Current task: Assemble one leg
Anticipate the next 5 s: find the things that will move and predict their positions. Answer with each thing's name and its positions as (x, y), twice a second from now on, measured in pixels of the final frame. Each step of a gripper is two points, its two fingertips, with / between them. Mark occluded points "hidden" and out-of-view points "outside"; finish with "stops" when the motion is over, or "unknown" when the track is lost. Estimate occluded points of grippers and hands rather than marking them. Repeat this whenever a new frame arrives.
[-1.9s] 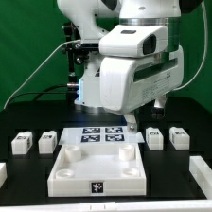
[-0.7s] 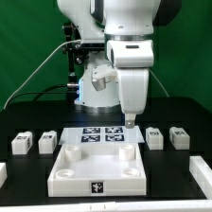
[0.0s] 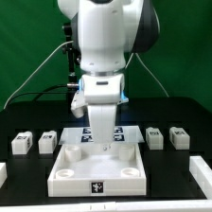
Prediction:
white square tabletop: (98, 168) (98, 168) (98, 167) (98, 167) (112, 170) (142, 178) (155, 182) stops
gripper: (107, 148)/(107, 133) (100, 157)/(102, 142) (101, 151)/(101, 148) (101, 150)/(101, 149) (107, 151)/(107, 150) (143, 162)/(143, 160) (148, 163)/(148, 161) (149, 169)/(146, 157) (150, 172)/(145, 154) (150, 169)/(146, 151) (159, 143)/(171, 130)

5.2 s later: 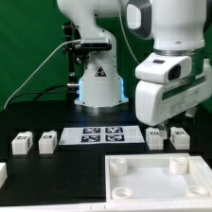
white table leg with tags: (180, 138) (180, 138) (180, 138) (180, 138) (180, 138) (180, 138) (180, 138) (184, 138) (183, 131) (182, 122) (188, 107)
gripper: (168, 137)/(187, 126) (176, 132)/(206, 127) (172, 133)/(203, 131) (172, 130)/(203, 129) (174, 131)/(203, 130) (173, 134)/(201, 134) (172, 138)/(199, 137) (179, 137)/(192, 137) (179, 137)/(192, 137) (177, 123)/(190, 122) (178, 100)/(194, 98)

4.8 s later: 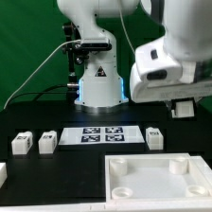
white table leg with tags: (183, 109) (196, 104) (197, 98) (205, 103) (199, 120) (205, 130) (200, 144) (196, 158) (201, 161) (200, 162) (198, 168)
gripper: (175, 108)/(190, 106) (189, 98)/(205, 95) (187, 91)/(205, 88) (196, 93)/outside (186, 115)/(206, 112) (197, 122)/outside (191, 137)/(209, 134) (182, 149)/(201, 147) (189, 153)/(208, 150) (188, 152)/(206, 150) (184, 161)/(202, 159)

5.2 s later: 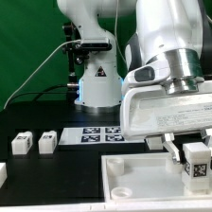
gripper: (185, 162)/(203, 160) (179, 164)/(208, 160) (173, 165)/outside (174, 159)/outside (173, 130)/outside (175, 150)/outside (178, 155)/outside (190, 153)/(209, 150) (187, 154)/(208, 153) (188, 152)/(202, 157) (194, 151)/(198, 159)

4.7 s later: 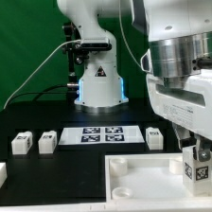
gripper: (189, 152)/(200, 158) (194, 152)/(200, 159) (183, 151)/outside (179, 159)/outside (191, 158)/outside (194, 157)/(209, 163) (199, 156)/(210, 166) (179, 159)/outside (177, 162)/outside (192, 160)/outside (189, 159)/(204, 165)

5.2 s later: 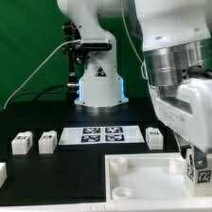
white square tabletop: (155, 182) (155, 182) (155, 182) (155, 182) (155, 182) (155, 182) (155, 182) (155, 182) (155, 182) (154, 181) (152, 179)
white table leg with tags: (199, 174) (199, 173) (198, 173) (198, 173) (197, 173) (196, 173) (200, 173) (199, 173) (198, 173) (197, 173) (191, 173)
gripper: (189, 159)/(198, 166) (193, 156)/(195, 164) (182, 156)/(210, 167) (175, 162)/outside (181, 166)/(210, 165) (187, 164)/(205, 167) (197, 162)/(202, 170) (196, 161)/(202, 171) (183, 161)/outside (176, 165)/outside (184, 165)/(205, 167)

